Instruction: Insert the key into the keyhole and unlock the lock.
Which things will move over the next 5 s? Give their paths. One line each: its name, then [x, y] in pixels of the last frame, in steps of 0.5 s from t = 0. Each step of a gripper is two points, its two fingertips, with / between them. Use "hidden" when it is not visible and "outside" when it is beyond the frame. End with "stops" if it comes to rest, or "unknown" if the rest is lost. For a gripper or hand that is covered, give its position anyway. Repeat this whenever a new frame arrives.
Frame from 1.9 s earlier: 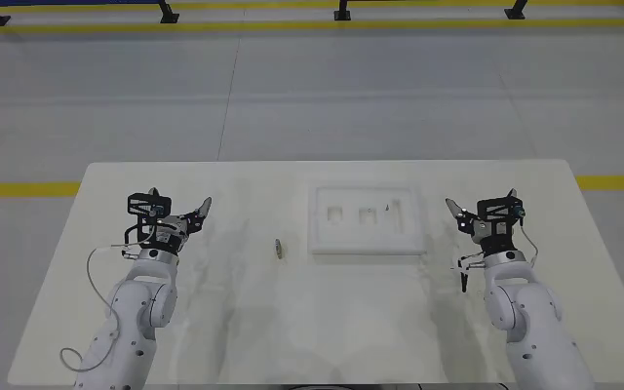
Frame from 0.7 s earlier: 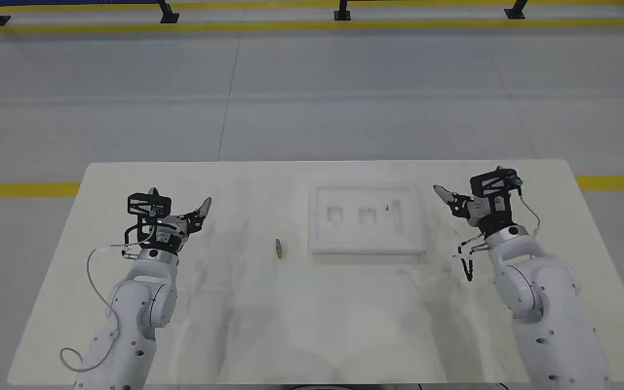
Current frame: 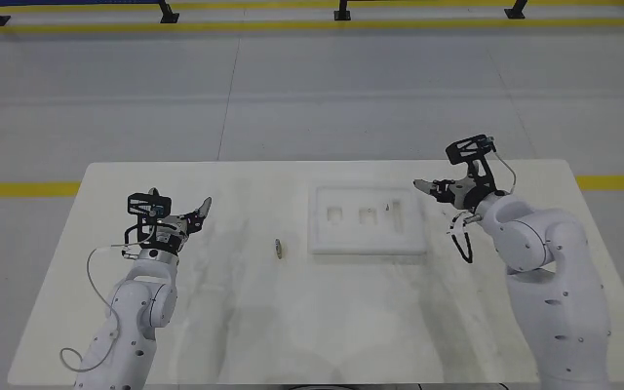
robot's right gripper: [414, 183]/[468, 166] [403, 199]/[456, 178] [389, 211]/[442, 192] [384, 208]/[437, 196] [372, 207]/[425, 196] [374, 203]/[426, 193] [372, 202]/[412, 198] [372, 206]/[396, 203] [377, 205]/[396, 202] [379, 206]/[395, 203] [380, 205]/[390, 204]

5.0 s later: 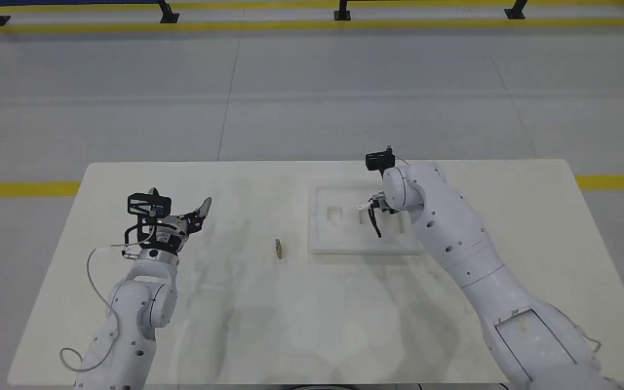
robot's left gripper: [153, 188]/[215, 198] [153, 188]/[215, 198] [153, 188]/[215, 198] [153, 188]/[215, 198] [153, 188]/[215, 198] [153, 188]/[215, 198] [188, 173]/[247, 198] [244, 174]/[291, 215] [253, 175]/[298, 219] [298, 188]/[329, 237] [297, 197]/[329, 241]
robot's right gripper: [380, 205]/[390, 204] [384, 204]/[385, 204] [386, 202]/[386, 202] [385, 200]/[385, 200] [388, 197]/[389, 197] stops

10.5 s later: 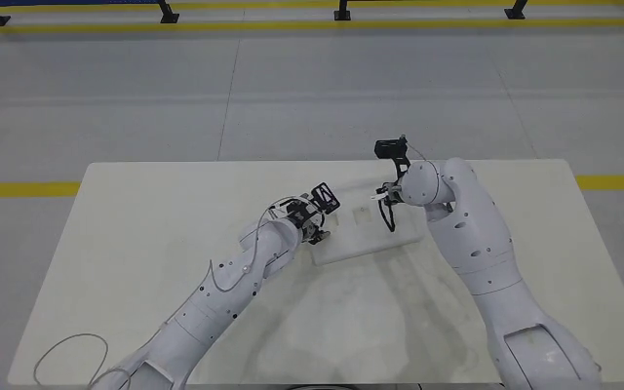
small silver key: hidden [380, 188] [390, 191] stops
robot's left gripper: [300, 194]/[328, 236] [292, 182]/[328, 222] [264, 176]/[310, 212] [258, 205]/[304, 234] [258, 205]/[304, 234] [255, 227]/[302, 245] [255, 238]/[302, 255] [258, 238]/[298, 252] [270, 243]/[289, 250] [273, 242]/[282, 245] [276, 241]/[278, 241]
robot's right gripper: [382, 195]/[382, 195] [382, 183]/[382, 183] [393, 187]/[393, 187] [402, 187]/[402, 187] stops

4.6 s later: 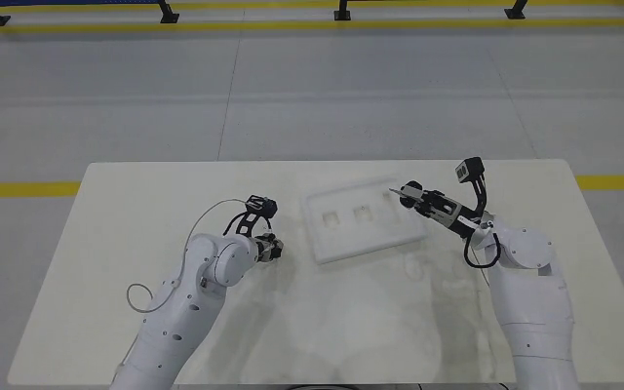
small silver key: [394, 191] [393, 191] [392, 197] [392, 215] [394, 227] [393, 227] [396, 230] [372, 235] [361, 232] [358, 232] [356, 231]
brass padlock: hidden hidden [301, 231] [318, 230] [336, 234] [336, 233] [333, 221] stops
robot's left gripper: [276, 243]/[278, 243] [276, 240]/[277, 241] [288, 228]/[289, 229] [316, 223]/[317, 222] [335, 228]/[335, 227] [335, 226]/[335, 226] [331, 215]/[331, 215] [337, 218]/[337, 218] stops
robot's right gripper: [401, 188]/[400, 188] [401, 188]/[400, 188] [398, 190]/[398, 190] [397, 211]/[397, 211] [400, 224]/[399, 224] [399, 224]/[398, 224] [401, 226]/[401, 226] [378, 231]/[377, 232] [366, 228]/[366, 228] [363, 226]/[362, 226] [361, 227]/[360, 227]

